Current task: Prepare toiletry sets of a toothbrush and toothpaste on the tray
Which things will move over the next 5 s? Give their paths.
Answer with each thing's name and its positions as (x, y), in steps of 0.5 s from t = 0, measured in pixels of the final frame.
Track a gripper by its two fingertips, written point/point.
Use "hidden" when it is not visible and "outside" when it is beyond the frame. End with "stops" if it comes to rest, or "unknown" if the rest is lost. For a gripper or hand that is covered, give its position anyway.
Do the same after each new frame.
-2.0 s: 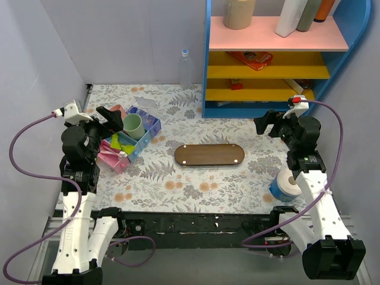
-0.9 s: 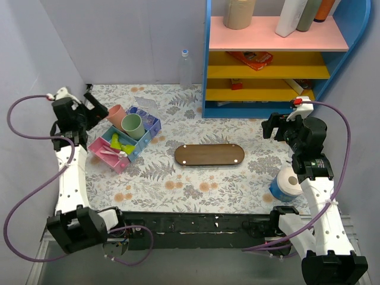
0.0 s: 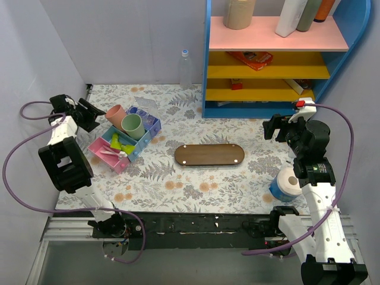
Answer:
pink cup: (118, 118) (118, 118) (118, 118) (116, 117) (110, 110) (114, 104) (152, 85) (209, 127) (207, 139) stops
robot's left gripper: (99, 123)/(105, 113) (103, 117)/(107, 110) (109, 120)/(111, 117) (107, 119)/(108, 118) (99, 110)/(101, 109) (87, 106)/(88, 105) (129, 74)/(131, 73) (202, 118)/(203, 118) (200, 128)/(201, 129) stops
robot's right gripper: (264, 122)/(284, 120) (265, 122)/(285, 120) (266, 121)/(285, 120) (266, 121)/(286, 120) (266, 121)/(286, 120) (266, 121)/(286, 120) (263, 123)/(280, 121) (245, 119)/(259, 116) (219, 118)/(231, 116) (214, 124)/(223, 122) (211, 127)/(219, 125)

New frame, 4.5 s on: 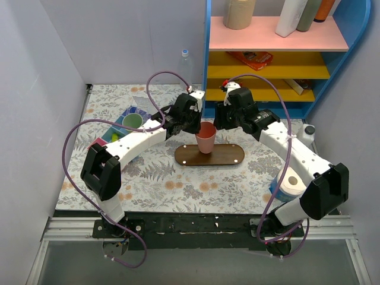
pink cup: (205, 137) (206, 136) (206, 136) (216, 131) (233, 130) (236, 141) stops
robot's left gripper: (198, 127)/(200, 128) (198, 127)/(200, 128) (199, 127)/(201, 128) (189, 120)/(207, 126) (152, 104)/(174, 105) (145, 99)/(167, 100) (145, 100)/(168, 100) (147, 100)/(169, 101) stops
robot's right gripper: (214, 124)/(223, 122) (211, 127)/(219, 125) (215, 130)/(215, 130) (219, 128)/(219, 128) (249, 125)/(249, 125) (245, 136)/(245, 136) (244, 137)/(244, 137) (245, 139)/(245, 139) (245, 140)/(246, 139) (240, 141)/(250, 140) (238, 140)/(252, 139)

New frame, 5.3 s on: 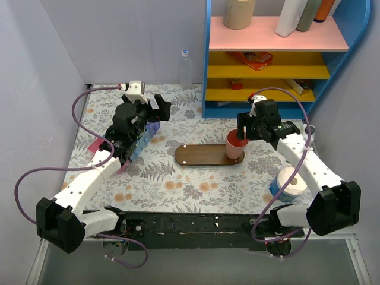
clear toothbrush holder: (144, 109) (144, 109) (144, 109) (144, 109) (144, 109) (144, 110) (145, 109) (146, 105) (150, 101) (164, 107) (179, 126)
robot's left gripper: (149, 101)/(170, 102) (151, 100)/(171, 102) (149, 98)/(165, 100) (144, 100)/(157, 101) (147, 104)/(156, 105) (148, 105)/(153, 106) (149, 104)/(151, 104) (150, 98)/(152, 98) (150, 87)/(153, 87) (172, 96)/(175, 96) (185, 116)/(188, 116)
robot's right gripper: (238, 135)/(254, 133) (246, 126)/(263, 124) (253, 128)/(271, 126) (253, 131)/(271, 129) (252, 131)/(270, 129) (252, 134)/(270, 132) (252, 134)/(269, 132) (252, 134)/(269, 132) (253, 133)/(270, 132) (254, 133)/(272, 131) (255, 137)/(273, 135)

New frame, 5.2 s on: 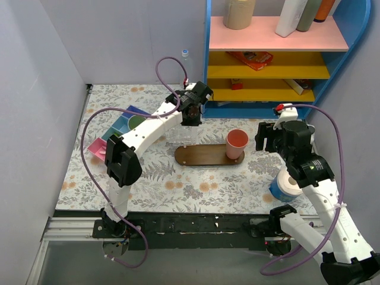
clear toothbrush holder: (183, 134) (188, 151) stops
robot's left gripper: (189, 124)/(192, 124) (195, 142)/(198, 142) (196, 143)/(199, 143) (196, 143)/(199, 143) (195, 142)/(202, 143) (196, 138)/(209, 139) (191, 132)/(205, 134) (144, 104)/(164, 100) (135, 100)/(156, 97) (133, 104)/(152, 100) (132, 103)/(151, 100)
robot's right gripper: (256, 136)/(275, 134) (258, 136)/(277, 134) (259, 136)/(277, 134) (259, 136)/(277, 134) (259, 137)/(278, 135) (258, 137)/(278, 135) (255, 133)/(270, 132) (207, 139)/(219, 135) (188, 148)/(197, 145) (186, 150)/(193, 147) (186, 152)/(193, 150)

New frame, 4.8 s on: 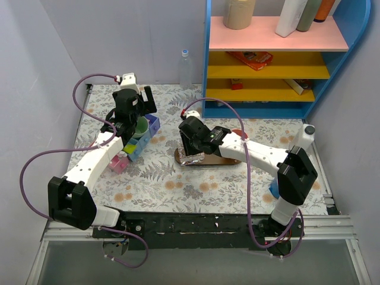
clear toothbrush holder: (191, 151) (191, 151) (190, 151) (190, 150) (189, 149) (192, 148) (202, 148) (207, 148) stops
robot's right gripper: (186, 150)/(193, 148) (187, 152)/(193, 150) (187, 152)/(192, 151) (187, 151)/(191, 150) (190, 149)/(190, 149) (192, 147)/(192, 147) (204, 147)/(204, 147) (208, 147)/(208, 147) stops

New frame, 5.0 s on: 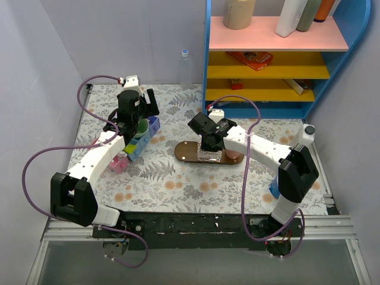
green cup: (138, 126) (138, 126) (138, 126) (138, 126) (138, 126) (138, 126) (137, 127) (137, 127) (139, 119) (164, 125) (173, 132)
robot's left gripper: (137, 106)/(155, 103) (137, 106)/(156, 103) (137, 106)/(158, 103) (118, 117)/(138, 108) (114, 129)/(131, 122) (122, 131)/(133, 128) (126, 131)/(129, 130) (126, 129)/(127, 129) (125, 121)/(127, 121) (153, 122)/(155, 122) (163, 130)/(164, 130)
robot's right gripper: (210, 148)/(211, 148) (207, 147)/(214, 147) (203, 142)/(215, 142) (220, 122)/(233, 122) (237, 119)/(250, 119) (242, 122)/(256, 122) (242, 124)/(256, 124) (243, 126)/(256, 125) (242, 122)/(255, 120) (200, 119)/(210, 112) (179, 130)/(188, 124)

